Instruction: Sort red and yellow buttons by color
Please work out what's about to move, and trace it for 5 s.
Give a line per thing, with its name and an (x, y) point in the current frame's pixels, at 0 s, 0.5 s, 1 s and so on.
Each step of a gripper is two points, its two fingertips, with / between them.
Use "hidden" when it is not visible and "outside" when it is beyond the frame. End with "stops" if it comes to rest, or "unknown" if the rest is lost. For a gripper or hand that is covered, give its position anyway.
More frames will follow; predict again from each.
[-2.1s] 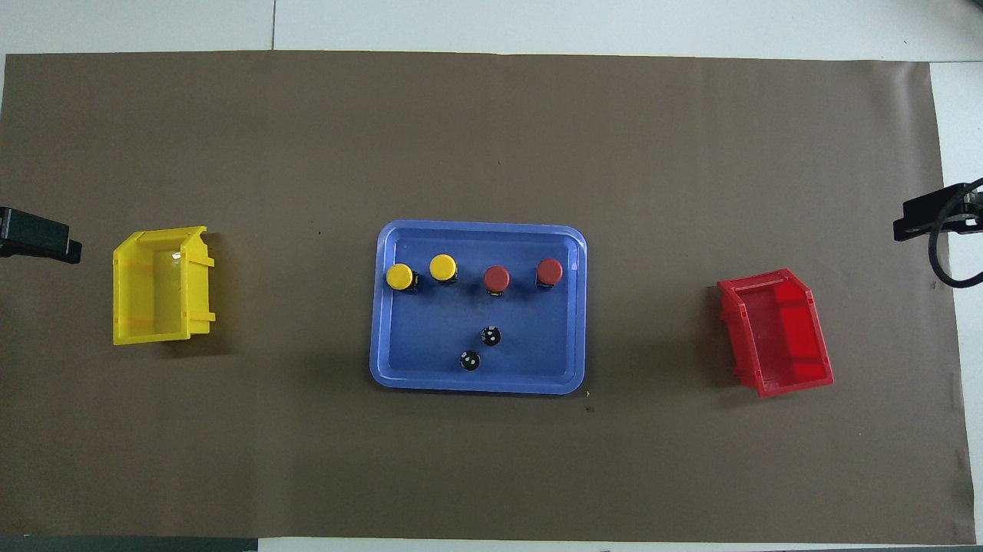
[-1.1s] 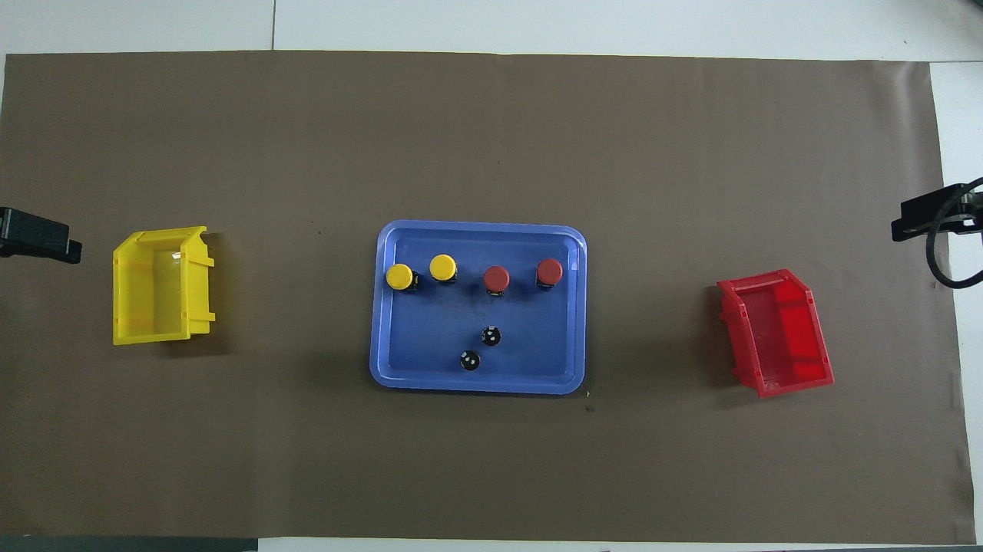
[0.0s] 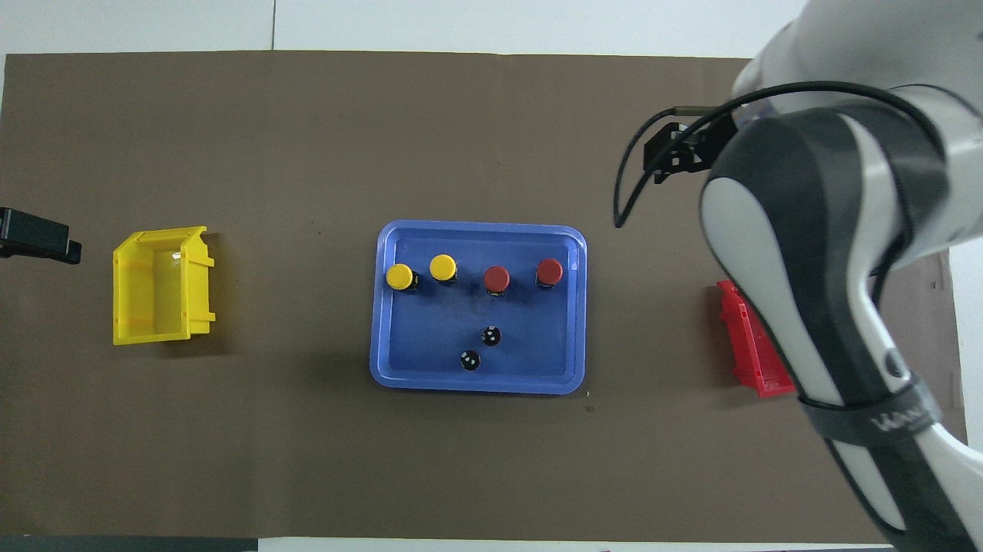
red button: (548, 273) hidden hidden (548, 273) hidden hidden hidden hidden hidden (802, 351) (789, 357)
robot's left gripper: (69, 253)/outside (69, 253)/outside (58, 254)/outside (55, 261)/outside (70, 260)/outside (170, 242)/(92, 248) (312, 236)/(246, 247) (360, 234)/(300, 246) (406, 253)/(353, 264) (410, 257)/(362, 267) (416, 267)/(373, 277)
robot's right gripper: (748, 179)/(669, 175) (575, 207)/(514, 200) (579, 238)/(521, 234) (577, 257)/(524, 253) (570, 276)/(521, 273) (563, 271)/(520, 269) (555, 270)/(529, 269) (592, 255)/(570, 254) (768, 290)/(744, 294) (820, 343)/(798, 348) (796, 351)/(775, 357)

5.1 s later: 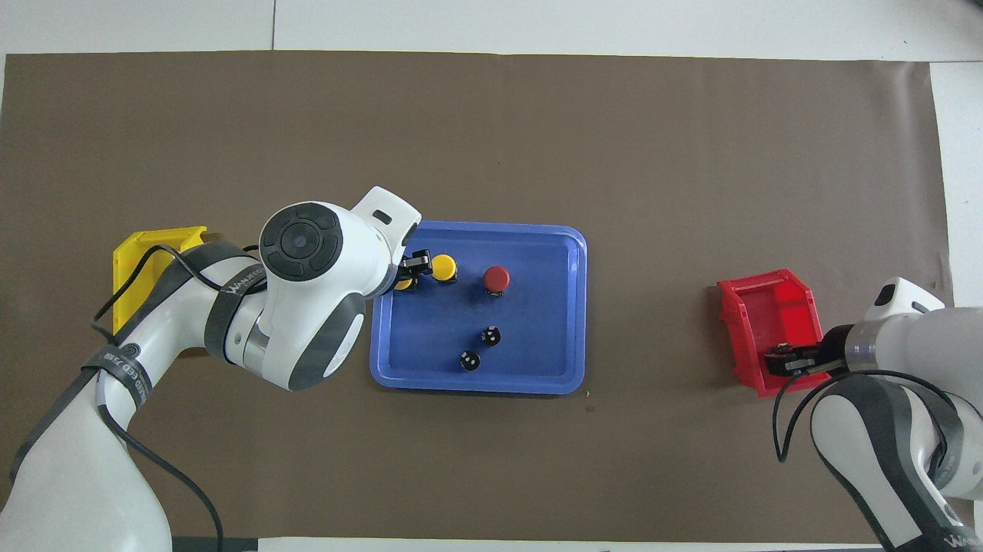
yellow button: (401, 278) (401, 278) (303, 261) (226, 262) (135, 271) (146, 291) (154, 305) stops
robot's left gripper: (415, 268)/(373, 277) (413, 273)/(388, 279) (380, 262)/(352, 269) (173, 246)/(143, 250) (136, 271)/(108, 274) (146, 287)/(119, 291) (158, 302)/(133, 307) (159, 307)/(134, 313) (163, 307)/(138, 311) (166, 305)/(134, 310) (166, 291)/(110, 300)
robot's right gripper: (795, 351)/(775, 356) (789, 353)/(769, 358) (795, 351)/(764, 359) (807, 338)/(771, 348) (825, 310)/(780, 319) (655, 229)/(589, 229) (538, 242)/(491, 242) (519, 257)/(475, 259) (516, 268)/(474, 270) (514, 272)/(480, 273) (512, 273)/(482, 275)

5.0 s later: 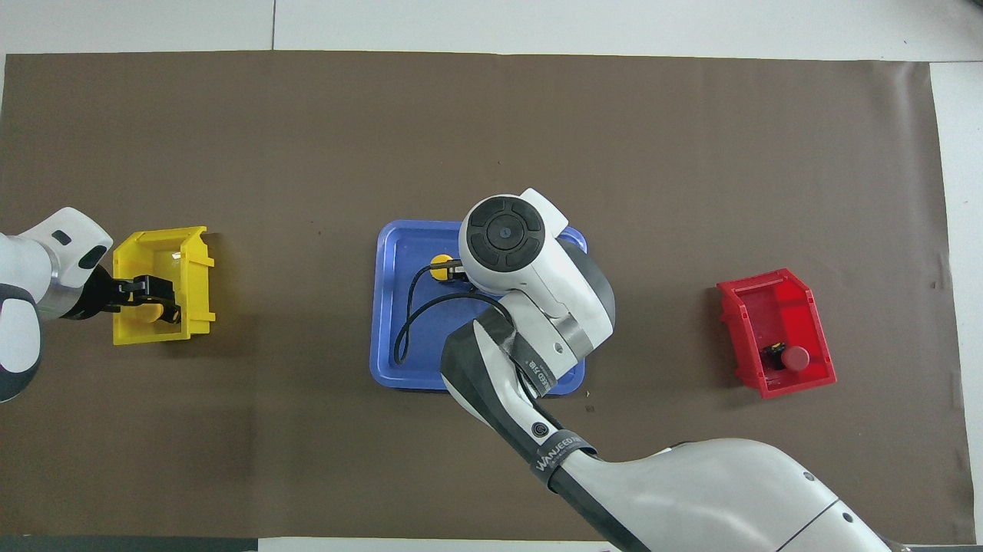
red button: hidden hidden hidden (746, 266) (779, 302) (776, 315) stops
yellow button: (442, 268) (442, 268) (442, 268) (442, 268) (442, 268) hidden hidden hidden hidden hidden (261, 226)
robot's left gripper: (166, 293)/(113, 301) (129, 280)/(63, 289) (115, 275)/(46, 285) (122, 276)/(44, 282) (341, 267)/(268, 276) (448, 269)/(388, 277) (468, 264)/(414, 272) (466, 263)/(422, 270) (456, 265)/(432, 270) (415, 247)/(389, 252) (236, 208)/(208, 211)
robot's right gripper: (512, 273)/(481, 274) (510, 271)/(486, 272) (619, 236)/(590, 239) (795, 256)/(767, 264) (800, 289)/(775, 297) (786, 303)/(762, 311) (788, 310)/(765, 317) (788, 310)/(765, 318) (787, 310)/(763, 318) (796, 306)/(760, 318) (835, 279)/(775, 293)

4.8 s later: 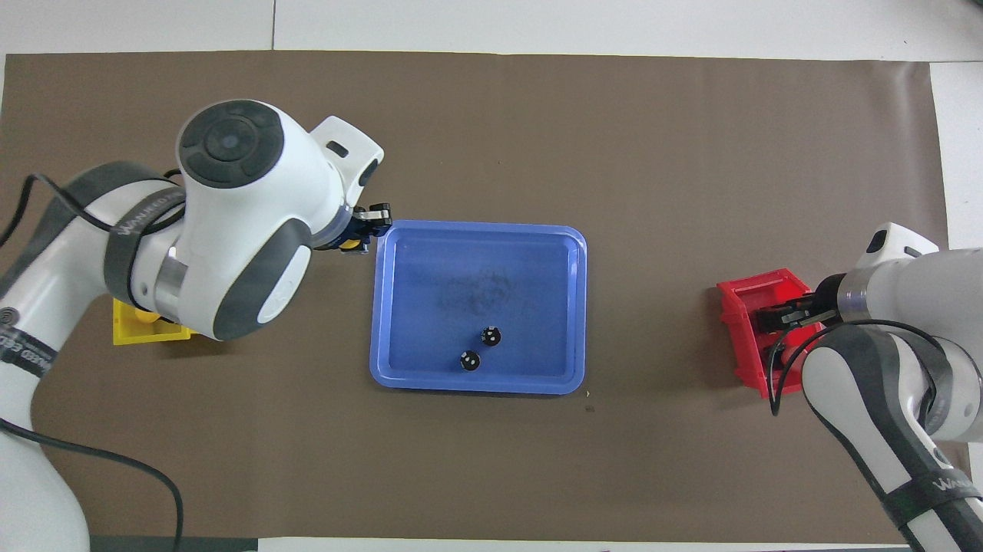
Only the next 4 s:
yellow button: (353, 241) (168, 212) (138, 229) (151, 250) (156, 257) stops
robot's left gripper: (326, 224)/(298, 228) (174, 207)/(145, 208) (144, 224)/(116, 226) (154, 243)/(127, 245) (166, 255)/(140, 257) (167, 254)/(127, 257) (130, 239)/(73, 241) (116, 243)/(33, 238) (95, 246)/(9, 233)
robot's right gripper: (809, 294)/(768, 307) (860, 266)/(790, 272) outside/(909, 244) outside/(932, 244) stops

